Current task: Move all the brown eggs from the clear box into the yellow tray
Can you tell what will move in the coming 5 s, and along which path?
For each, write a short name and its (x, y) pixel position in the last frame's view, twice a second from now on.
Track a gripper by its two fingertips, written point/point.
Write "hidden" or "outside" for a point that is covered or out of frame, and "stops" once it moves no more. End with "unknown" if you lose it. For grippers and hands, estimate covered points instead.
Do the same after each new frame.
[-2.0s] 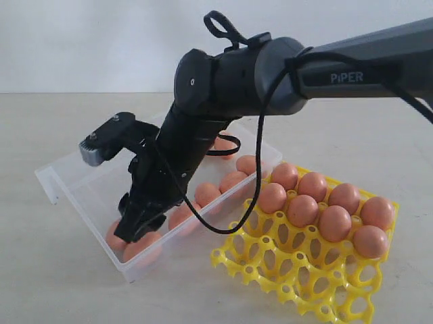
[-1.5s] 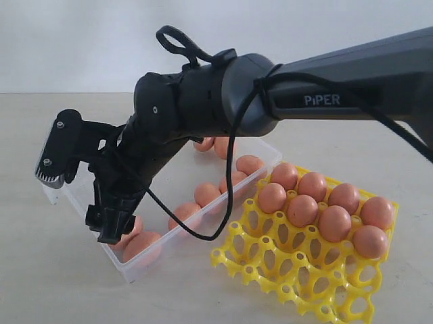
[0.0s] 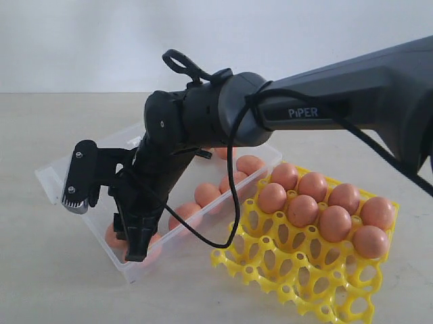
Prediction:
brown egg: (121, 234) (116, 224) (112, 215) (167, 209) (238, 205) (308, 200) (287, 202) (266, 203) (252, 208) (252, 217) (254, 221)
robot's right gripper: (123, 238)/(127, 208) (120, 240)/(125, 211) (117, 230)/(122, 203) (110, 171)/(130, 149) (263, 164)/(294, 155) (288, 212)/(317, 196) (232, 215)/(258, 202) (238, 220)/(263, 208) (229, 209)/(256, 196) (230, 217)/(257, 204) (228, 209)/(256, 196)

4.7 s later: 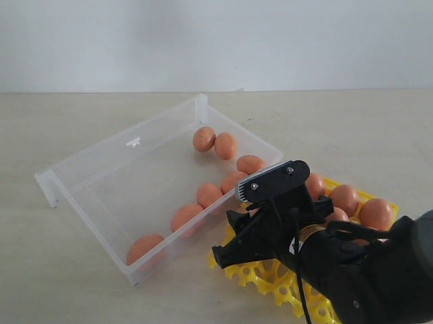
brown egg: (210, 198) (210, 198) (210, 198) (210, 198) (210, 198) (210, 198) (210, 198) (210, 198) (210, 198) (212, 200) (194, 150)
robot's right gripper: (230, 216)/(257, 203) (228, 152)/(259, 142) (279, 60)/(280, 60) (193, 151)/(193, 151) (161, 166)/(161, 166) (127, 130)/(159, 120) (148, 134)/(171, 139) (194, 185)/(207, 176) (190, 189)/(213, 171) (198, 211)/(218, 196) (175, 173)/(197, 163)

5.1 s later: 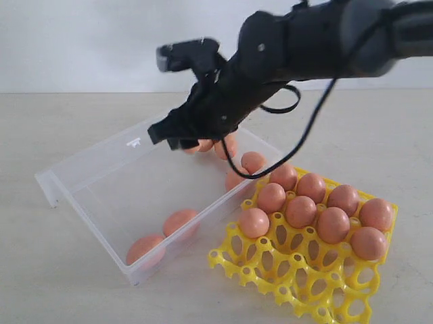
brown egg: (190, 140) (346, 86) (338, 184) (289, 208) (280, 214) (282, 219) (284, 226) (286, 235) stops
robot's right gripper: (174, 141)/(198, 132) (323, 99)/(357, 90) (314, 191)/(344, 178) (265, 225)/(289, 206) (263, 219)/(287, 203) (267, 234)/(290, 215) (267, 236)/(291, 215) (306, 104)/(343, 97) (184, 126)/(211, 115) (148, 203)/(171, 189) (141, 121)/(166, 115)

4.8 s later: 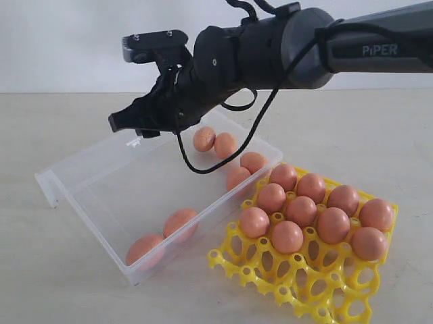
brown egg: (225, 146) (225, 146) (225, 146) (225, 145) (224, 145) (226, 145) (229, 142) hidden hidden (209, 102) (295, 166)
brown egg: (181, 225) (181, 225) (181, 225) (181, 225) (181, 225) (181, 225) (185, 221) (188, 217) stops
brown egg: (204, 139) hidden hidden hidden (204, 139) (204, 139) (207, 136) (202, 133) (208, 141) (213, 148) (216, 180)
brown egg: (145, 251) (145, 251) (145, 251) (145, 251) (145, 251) (145, 251) (151, 246) (155, 244) stops
robot's right gripper: (138, 130)/(163, 123) (155, 156)/(177, 146) (191, 150)/(212, 140) (200, 160)/(220, 151) (194, 149)/(215, 138) (186, 145)/(206, 135) (219, 143)/(239, 136) (216, 152)/(235, 145) (202, 141)/(221, 133) (188, 125)/(211, 114) (288, 142)/(318, 131)

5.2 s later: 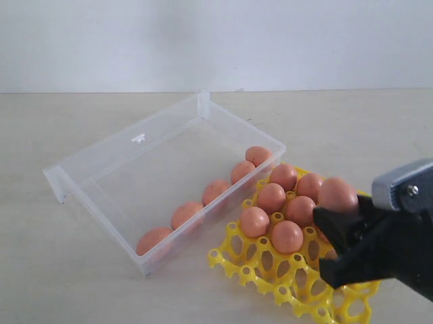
brown egg: (338, 198) (344, 236) (313, 232) (314, 234) (318, 252) hidden (319, 253) stops
robot's right gripper: (317, 213)/(346, 201) (325, 252)/(352, 237) (298, 249)/(323, 236) (296, 248)/(322, 236) (293, 249)/(324, 234) (288, 173)/(323, 163) (226, 116)/(227, 115) (149, 214)/(178, 185) (169, 224)/(198, 198) (171, 227)/(198, 202) (148, 192)/(175, 168)

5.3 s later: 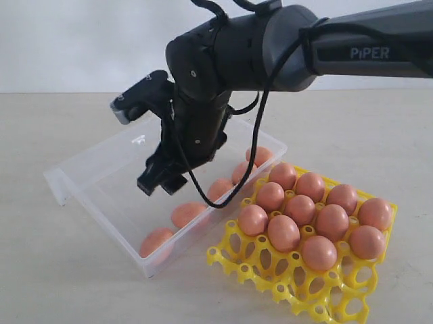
brown egg: (189, 216) (189, 216) (189, 216) (196, 219) (189, 204) (216, 136) (292, 182) (379, 261) (358, 265) (360, 251) (360, 251)
brown egg: (157, 245) (157, 245) (157, 245) (165, 251) stops
robot's right gripper: (166, 186)/(194, 159) (186, 205)/(204, 173) (181, 217)/(198, 185) (184, 230)/(200, 198) (183, 223)/(195, 201) (150, 108)/(180, 93) (346, 231)/(377, 225) (353, 263)/(383, 248) (336, 270)/(364, 252) (335, 254)/(364, 237) (335, 254)/(364, 237)

